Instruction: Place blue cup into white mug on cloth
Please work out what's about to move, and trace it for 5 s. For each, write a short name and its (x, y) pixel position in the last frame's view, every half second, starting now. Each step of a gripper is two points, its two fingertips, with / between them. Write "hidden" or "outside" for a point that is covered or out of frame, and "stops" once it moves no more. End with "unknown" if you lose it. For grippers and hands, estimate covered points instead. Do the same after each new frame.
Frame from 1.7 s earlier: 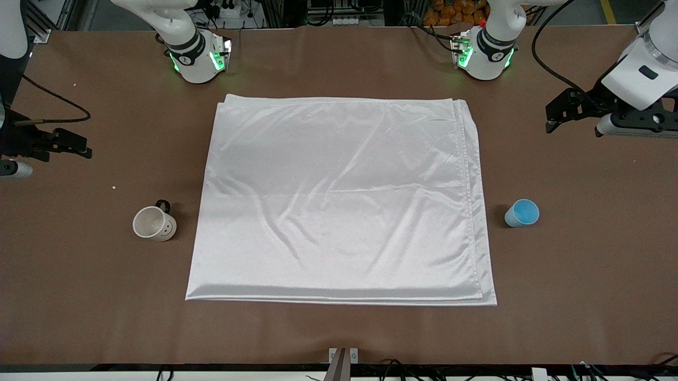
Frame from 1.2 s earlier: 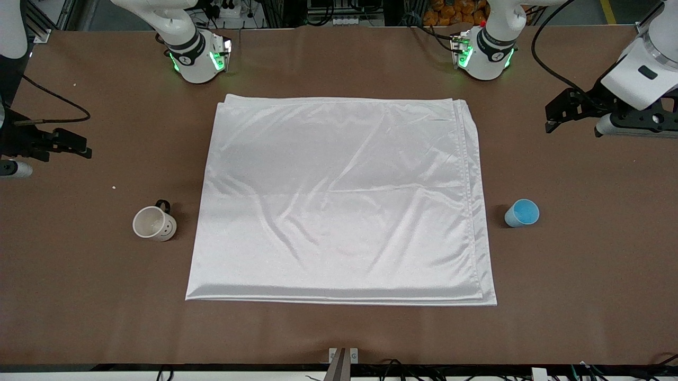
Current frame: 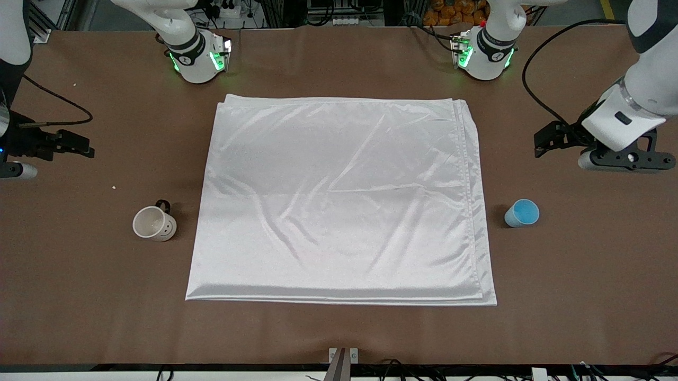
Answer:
blue cup: (521, 213) (521, 213) (521, 213) (521, 213) (521, 213) (521, 213) (521, 213) (521, 214) (521, 217) (525, 220) (535, 224)
robot's left gripper: (537, 155)/(579, 157) (525, 188)/(562, 190) (518, 198)/(551, 198) (509, 207)/(539, 207) (500, 214)/(529, 214) (497, 217)/(524, 217) (495, 219)/(522, 219) (499, 220)/(515, 219) (510, 221)/(511, 221) (513, 222)/(515, 221) (527, 225)/(528, 225)
robot's right gripper: (54, 155)/(92, 152) (55, 155)/(92, 152) (60, 156)/(97, 154) (66, 159)/(101, 157) (70, 162)/(105, 161) (78, 169)/(112, 167) (92, 183)/(125, 181) (106, 196)/(137, 195) (116, 202)/(145, 201) (128, 201)/(156, 200) (134, 203)/(163, 201)

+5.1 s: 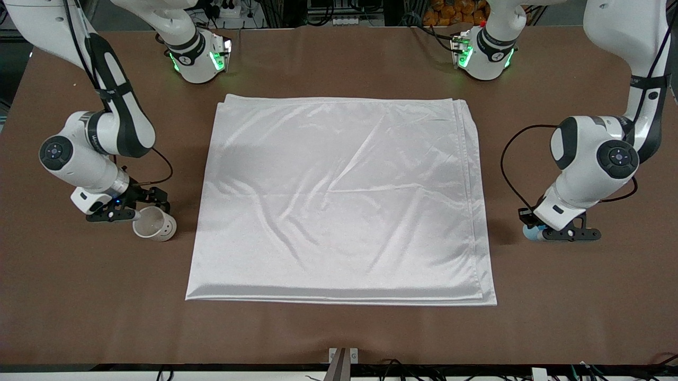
white mug: (155, 222) (155, 222) (155, 223) (155, 225) (150, 229) (151, 232) (172, 233) (222, 224) (277, 210) (310, 201) (330, 193)
blue cup: (538, 225) (543, 224) (536, 219) (531, 214) (525, 212) stops
robot's left gripper: (529, 226)/(531, 226) (534, 224)/(536, 224) (528, 217)/(529, 217) (521, 211)/(523, 211) (514, 208)/(516, 208) stops
robot's right gripper: (135, 204)/(163, 202) (138, 206)/(164, 204) (146, 208)/(162, 207) (152, 208)/(158, 208) (152, 213)/(158, 212) (142, 213)/(148, 213) (167, 214)/(173, 213) (218, 204)/(225, 204) (278, 188)/(284, 188) (308, 182)/(315, 182) (333, 169)/(339, 169)

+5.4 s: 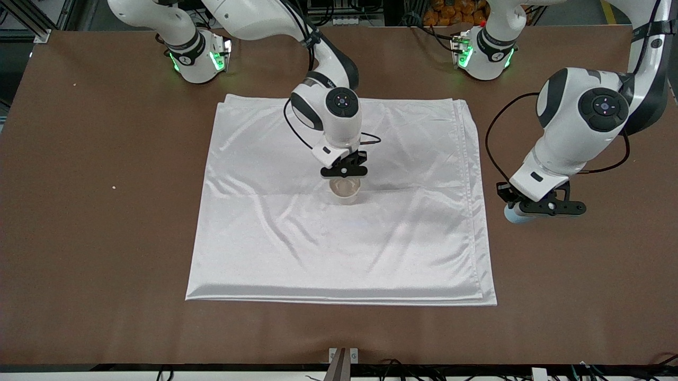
blue cup: (519, 210) (519, 210) (519, 207) (518, 207) hidden hidden (379, 143) (374, 152) (367, 164) (362, 171) hidden
robot's left gripper: (510, 206)/(512, 206) (510, 206)/(512, 206) (510, 204)/(512, 204) (509, 204)/(511, 204) (490, 191)/(491, 191) (427, 164)/(428, 164) (373, 148)/(375, 148) (357, 151)/(359, 151) (355, 168)/(356, 168) (354, 177)/(355, 176) (346, 181)/(347, 181)
robot's right gripper: (341, 168)/(346, 168) (348, 167)/(354, 167) (347, 169)/(360, 169) (334, 164)/(364, 164) (297, 150)/(332, 152) (220, 144)/(260, 142) (132, 150)/(175, 148) (80, 161)/(121, 160) (74, 169)/(116, 167) (63, 174)/(105, 169) (47, 170)/(89, 167)

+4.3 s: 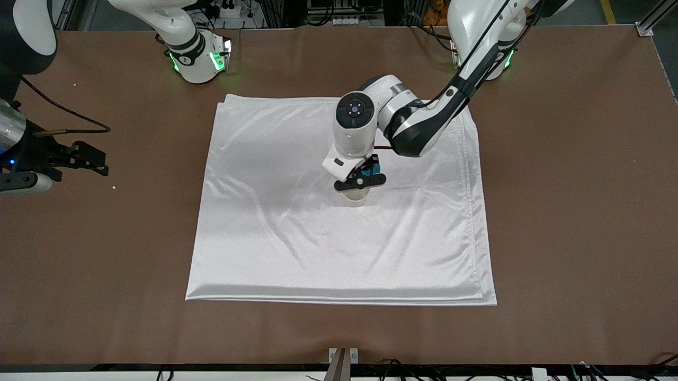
blue cup: (362, 171) hidden hidden hidden (355, 187) stops
robot's left gripper: (353, 172)/(354, 172) (346, 179)/(348, 178) (347, 184)/(348, 184) (335, 187)/(355, 183) (352, 190)/(384, 183) (403, 179)/(439, 174) (445, 161)/(484, 161) (473, 148)/(513, 151) (488, 133)/(530, 137) (519, 136)/(563, 138) unknown
robot's right gripper: (63, 175)/(105, 171) (54, 170)/(96, 166) (49, 170)/(90, 167) (47, 170)/(89, 167) stops

